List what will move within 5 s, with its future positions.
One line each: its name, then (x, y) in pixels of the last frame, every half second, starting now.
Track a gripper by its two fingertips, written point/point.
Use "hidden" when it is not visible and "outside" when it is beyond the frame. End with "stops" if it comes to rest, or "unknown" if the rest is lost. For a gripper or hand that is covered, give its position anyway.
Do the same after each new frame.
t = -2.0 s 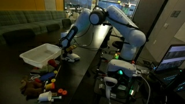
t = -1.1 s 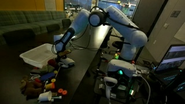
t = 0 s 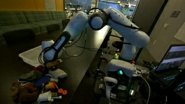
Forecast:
white cloth: (56, 75) (50, 82) (46, 86) (41, 74) (41, 59) (56, 53) (67, 55) (69, 58) (68, 59) (67, 60) (65, 63)
red plush toy: (40, 69) (33, 75) (28, 78) (28, 76) (31, 75) stops
olive green cloth: (31, 76) (21, 81) (15, 84) stops
blue cloth: (41, 81) (32, 90) (26, 94) (24, 94) stops
brown plush moose: (24, 93) (15, 101) hidden hidden hidden hidden hidden hidden hidden hidden hidden
white cable: (25, 84) (11, 89) (5, 91) stops
white paper cup: (45, 97) (41, 101) (41, 102) stops
yellow tub with orange lid: (50, 86) (49, 91) (49, 94) (48, 94) stops
wooden pencil: (55, 85) (55, 90) (54, 93) (52, 91) (50, 90) stops
yellow disc: (51, 83) hidden hidden hidden (43, 92) stops
gripper: (51, 75)/(50, 75) (44, 82)/(43, 83) (38, 86)/(37, 87) (34, 71)/(33, 72) (39, 57)/(38, 57) (56, 51)/(55, 52) (66, 54)/(66, 54) (67, 56)/(66, 57) (65, 58)/(65, 58) (63, 60)/(63, 60) (61, 63)/(60, 63)

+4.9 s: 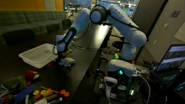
white cloth: (65, 62) (63, 64) (61, 67) (57, 70) (52, 77) (44, 80) (41, 70) (46, 56) (49, 45) (45, 43) (41, 46)
gripper: (61, 62)/(61, 63) (58, 65)/(58, 65) (55, 67)/(55, 68) (52, 71)/(51, 72) (45, 78)/(44, 79) (37, 80)/(36, 80) (36, 70)/(35, 71) (46, 53)/(45, 53) (50, 42)/(50, 42) (44, 41)/(44, 41) (42, 43)/(41, 44)

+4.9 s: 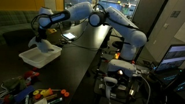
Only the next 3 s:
white cloth: (41, 45) (40, 51) (39, 56) stops
gripper: (41, 43)/(41, 43) (44, 42)/(41, 44) (50, 34)/(45, 37) (63, 27)/(59, 28) (70, 25)/(67, 25) (77, 27)/(74, 27) (82, 30)/(81, 31)

